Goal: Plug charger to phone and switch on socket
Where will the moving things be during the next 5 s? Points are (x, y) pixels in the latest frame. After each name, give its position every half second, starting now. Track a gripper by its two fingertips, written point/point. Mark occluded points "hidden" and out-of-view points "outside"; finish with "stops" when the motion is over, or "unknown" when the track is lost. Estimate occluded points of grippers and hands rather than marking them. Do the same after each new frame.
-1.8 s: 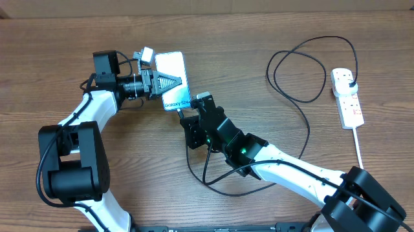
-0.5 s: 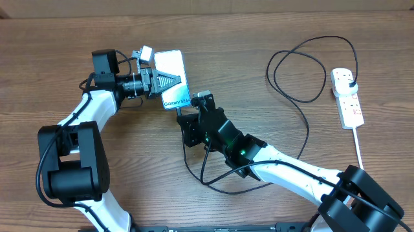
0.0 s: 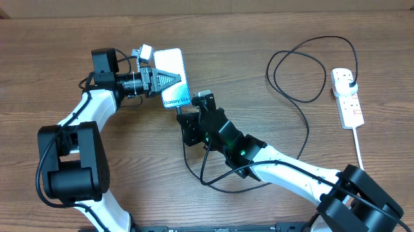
Galaxy smartphone: (171, 78) (171, 78) (177, 81) (179, 82) (178, 82) (178, 82) (176, 85) (182, 89) (183, 92) (184, 94) (191, 102)
robot's left gripper: (181, 79)/(181, 79) (181, 79)/(181, 79) (185, 82)/(185, 81) (186, 82)/(186, 82) (186, 82)/(186, 82) (185, 82)/(185, 81) (183, 86)/(183, 86) (188, 89)/(188, 89) (192, 93)/(192, 93) (188, 95)/(189, 95) (196, 104)/(196, 103)
robot's right gripper: (180, 115)/(180, 115) (180, 115)/(180, 115) (174, 114)/(195, 109) (178, 122)/(205, 115) (211, 126)/(239, 127) (218, 125)/(246, 128) stops

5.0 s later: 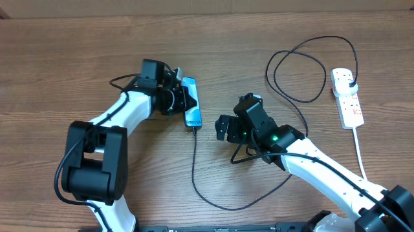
Galaxy smartphone: (191, 102) (199, 108) stops
robot's left gripper: (196, 104)/(196, 103) (203, 110)/(203, 110) (200, 110)/(201, 110) (201, 111)/(202, 110) (200, 110)/(201, 110) (197, 112)/(202, 110) stops

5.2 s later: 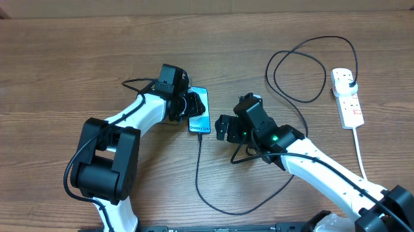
robot's left gripper: (194, 112)/(205, 109) (194, 112)/(205, 109) (194, 112)/(206, 108) (193, 112)/(207, 108) (193, 112)/(208, 107) (193, 112)/(209, 107) (193, 112)/(209, 107) (193, 112)/(209, 107) (171, 106)/(192, 94) (168, 105)/(189, 93) (168, 105)/(189, 93)

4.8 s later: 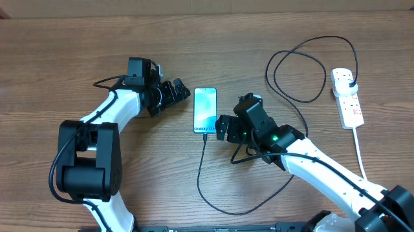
robot's left gripper: (168, 105)/(189, 93) (166, 104)/(187, 92) (148, 103)/(167, 87) stops
robot's right gripper: (218, 125)/(246, 128) (218, 125)/(246, 128) (218, 125)/(246, 128) (218, 125)/(246, 128) (218, 125)/(246, 128) (218, 125)/(246, 128) (218, 125)/(246, 128) (218, 125)/(246, 129) (225, 133)/(250, 136) (291, 86)/(303, 92) (351, 90)/(377, 115)

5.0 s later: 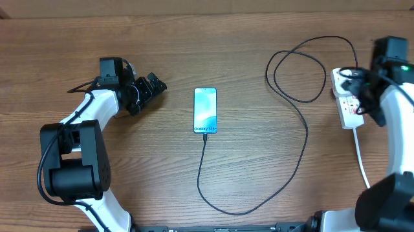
robot's right gripper: (355, 91)/(380, 116) (366, 101)/(387, 125) (358, 99)/(377, 122) (357, 96)/(376, 119) (353, 98)/(373, 120) (343, 103)/(366, 124) (343, 101)/(369, 119) stops

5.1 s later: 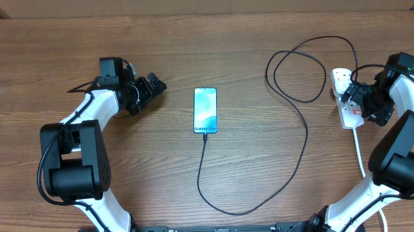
robot's left gripper: (147, 103)/(166, 87) (147, 103)/(166, 87) (147, 103)/(166, 87) (148, 103)/(168, 87) (158, 94)/(181, 82) (159, 82)/(183, 71) (148, 104)/(175, 91) (143, 134)/(169, 122) (147, 122)/(173, 115) (147, 130)/(172, 125) (144, 140)/(170, 137)

